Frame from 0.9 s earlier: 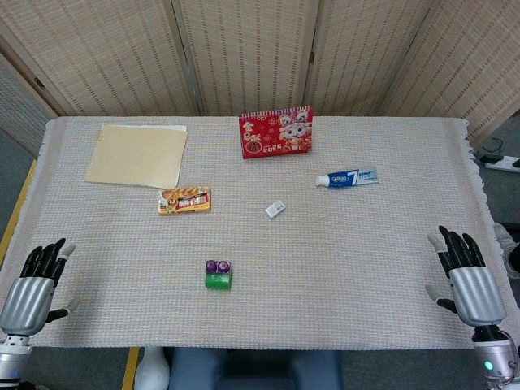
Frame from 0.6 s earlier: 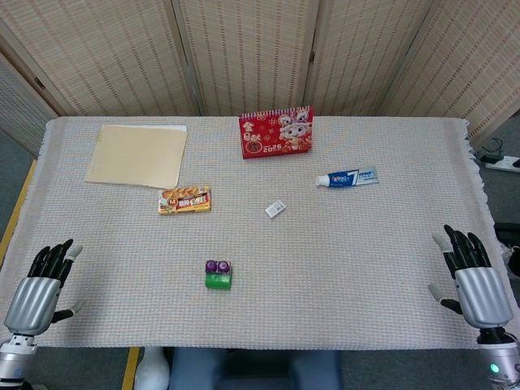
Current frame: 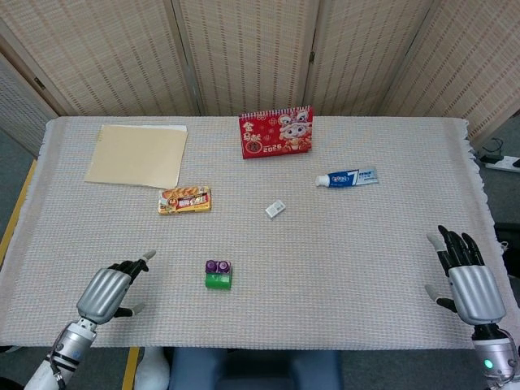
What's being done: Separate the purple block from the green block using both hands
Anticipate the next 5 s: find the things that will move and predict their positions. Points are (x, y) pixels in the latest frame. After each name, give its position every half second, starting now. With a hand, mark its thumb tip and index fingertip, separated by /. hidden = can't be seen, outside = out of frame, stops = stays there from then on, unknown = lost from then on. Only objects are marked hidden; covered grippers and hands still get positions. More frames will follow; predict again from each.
purple block: (218, 266) (218, 266) (218, 266) (218, 267) (219, 267) (219, 267) (226, 276) (222, 259) (231, 255) (237, 250) (243, 254)
green block: (219, 279) (219, 279) (219, 279) (219, 279) (219, 279) (219, 280) (230, 288) (228, 271) (238, 266) (245, 261) (250, 265)
left robot hand: (144, 305)/(154, 252) (187, 280)/(195, 248) (204, 275)/(211, 249) (208, 277)/(216, 251) (214, 279)/(223, 254) (214, 275)/(221, 259) (223, 284)/(227, 267) (219, 269)/(225, 251) (227, 264)/(235, 247) (235, 260)/(240, 243) (240, 263)/(246, 246)
right robot hand: (426, 286)/(428, 235) (430, 280)/(433, 229) (431, 280)/(435, 229) (431, 279)/(436, 228) (431, 279)/(435, 227) (432, 279)/(437, 227) (419, 280)/(422, 230) (358, 286)/(360, 235) (301, 292)/(301, 239) (278, 289)/(280, 237) (264, 286)/(267, 235)

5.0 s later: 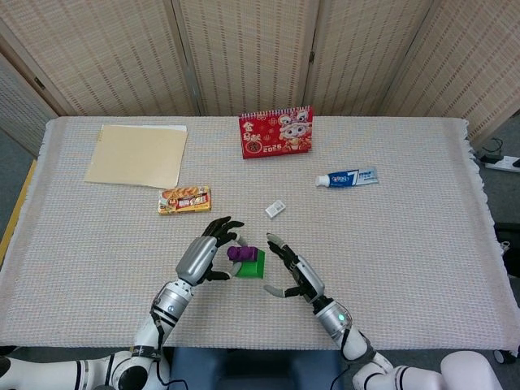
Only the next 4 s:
purple block: (243, 254) (247, 258) (249, 260) (248, 249) (218, 243) (200, 244) (201, 257) (205, 266) (205, 263)
green block: (250, 265) (255, 270) (258, 271) (262, 271) (288, 261) (310, 257) (316, 250) (310, 234) (309, 227)
left robot hand: (240, 263)/(246, 246) (245, 267)/(250, 249) (247, 270)/(254, 251) (245, 258)/(252, 241) (215, 252)/(221, 235) (197, 252)/(203, 236) (198, 260)/(203, 234) (187, 268)/(196, 225) (166, 273)/(177, 229)
right robot hand: (264, 286)/(267, 235) (258, 287)/(261, 250) (259, 286)/(261, 251) (265, 287)/(266, 253) (293, 278)/(287, 246) (316, 273)/(307, 243) (327, 275)/(318, 240) (344, 273)/(334, 228) (366, 266)/(355, 219)

